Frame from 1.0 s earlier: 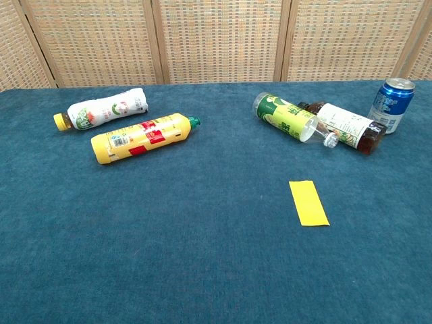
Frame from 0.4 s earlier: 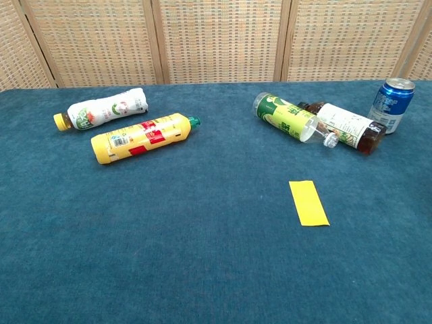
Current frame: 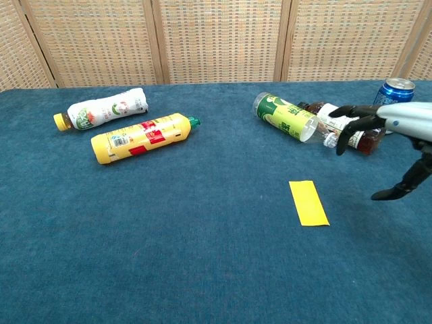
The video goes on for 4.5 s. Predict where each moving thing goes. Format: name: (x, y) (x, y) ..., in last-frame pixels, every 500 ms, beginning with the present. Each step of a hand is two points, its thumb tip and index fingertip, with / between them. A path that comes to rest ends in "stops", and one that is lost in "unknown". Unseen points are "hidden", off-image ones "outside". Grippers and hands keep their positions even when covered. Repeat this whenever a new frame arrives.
yellow tape strip: (308, 203) (308, 203) (308, 203) (308, 203) (308, 203) (307, 201) (307, 201) (293, 155) (245, 138) (207, 159)
robot hand: (373, 198)/(340, 153) (338, 221)/(307, 182) (328, 225)/(305, 195) (322, 229)/(303, 203) (315, 226)/(302, 207) (310, 216)/(305, 208) (309, 213)/(310, 208) (295, 142)/(298, 137) (254, 126)/(260, 121) (218, 141)/(225, 136)

